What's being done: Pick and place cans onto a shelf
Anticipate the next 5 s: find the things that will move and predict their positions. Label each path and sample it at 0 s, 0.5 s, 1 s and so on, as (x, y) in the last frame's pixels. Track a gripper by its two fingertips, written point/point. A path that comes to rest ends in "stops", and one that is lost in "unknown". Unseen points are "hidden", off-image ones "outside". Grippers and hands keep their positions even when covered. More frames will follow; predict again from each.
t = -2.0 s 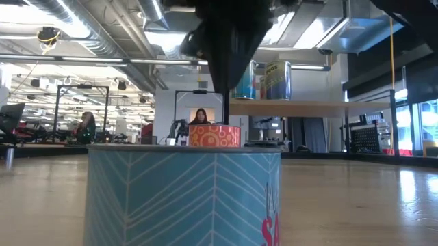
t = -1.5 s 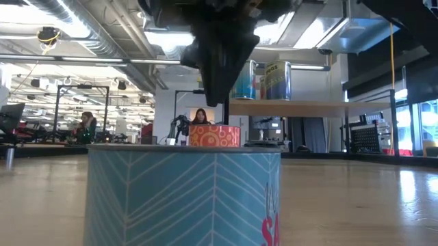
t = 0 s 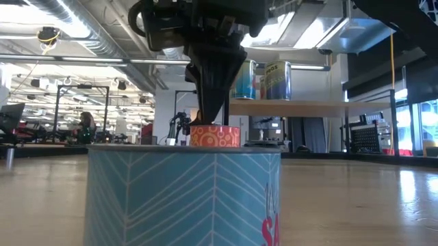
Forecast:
red can with circle pattern: (214, 151) (214, 151) (214, 151) (216, 152) (214, 151) (228, 95) (254, 62) (280, 39) (307, 16) (310, 42) (313, 67)
robot's right gripper: (209, 120)/(206, 123) (211, 122)/(209, 124) (203, 126)/(203, 129) (207, 142)/(209, 144) (208, 140)/(208, 140) (225, 82)/(225, 82) (250, 3)/(250, 4) outside (301, 8)/(301, 8) (308, 59)/(309, 59) (313, 84)/(313, 84)

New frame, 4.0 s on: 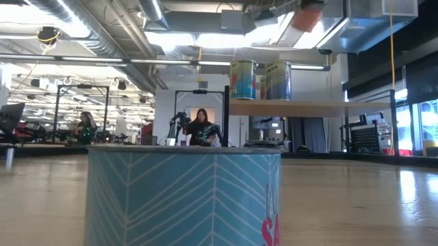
red can with circle pattern: (307, 16) (310, 42) (313, 67) (316, 92) (315, 92) (315, 92) (314, 92) (313, 93) stops
robot's right gripper: (301, 8)/(301, 8) (308, 59)/(309, 59) (313, 84)/(313, 84) (307, 84)/(309, 85) (305, 84)/(308, 84) (295, 64)/(298, 65) (319, 52)/(319, 52) (322, 78)/(322, 78) (307, 73)/(307, 73) (319, 64)/(319, 65) (316, 83)/(316, 83)

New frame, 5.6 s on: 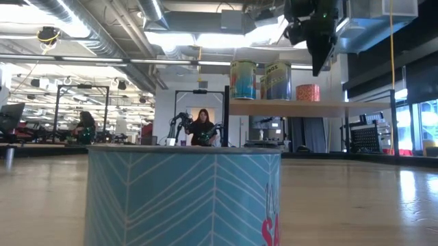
robot's right gripper: (314, 77)/(314, 77) (318, 91)/(318, 91) (307, 94)/(307, 94) (310, 92)/(310, 92) (315, 36)/(315, 36) outside outside outside outside outside outside

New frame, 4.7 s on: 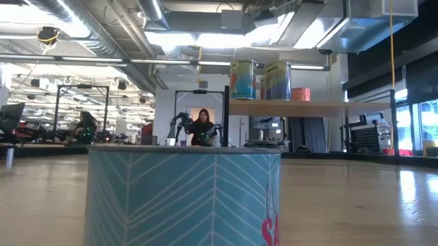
orange can with dark pattern: hidden hidden hidden hidden hidden hidden (366, 23) (329, 50) (315, 71) (310, 86) (307, 90)
robot's right gripper: outside outside outside outside outside outside (396, 8)/(396, 9) (336, 41)/(336, 41) (318, 59)/(319, 59) (314, 81)/(315, 82) (310, 83)/(312, 84)

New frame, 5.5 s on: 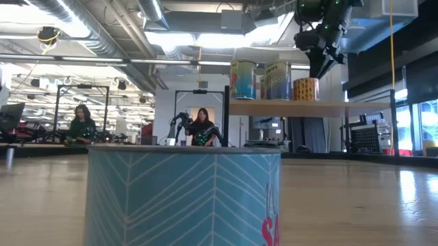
light blue salmon can: (183, 201) (183, 201) (183, 201) (183, 201) (183, 201) (183, 201) (183, 201) (183, 201) (183, 201) (179, 202) (147, 180)
robot's left gripper: outside outside outside outside outside (151, 14)/(145, 6) (163, 85)/(160, 76) (139, 116)/(140, 107) (153, 117)/(156, 107) (156, 163)/(159, 155) (147, 170)/(149, 163)
robot's right gripper: (310, 83)/(312, 84) (313, 72)/(315, 73) (310, 36)/(310, 37) (305, 9)/(306, 9) outside outside outside outside stops

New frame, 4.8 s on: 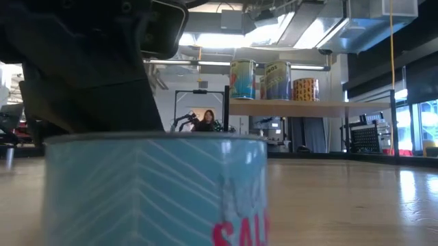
light blue salmon can: (155, 200) (133, 150) (196, 82) (255, 36) (278, 32) (305, 69) (295, 145) (292, 156) (295, 161) stops
robot's left gripper: (152, 166)/(155, 158) (140, 178)/(141, 174) (171, 144)/(171, 143) (241, 53)/(241, 53) (268, 37)/(268, 37) (291, 74)/(291, 74) (289, 140)/(289, 140) (287, 142)/(288, 142) (282, 138)/(283, 138) (249, 54)/(249, 54) outside

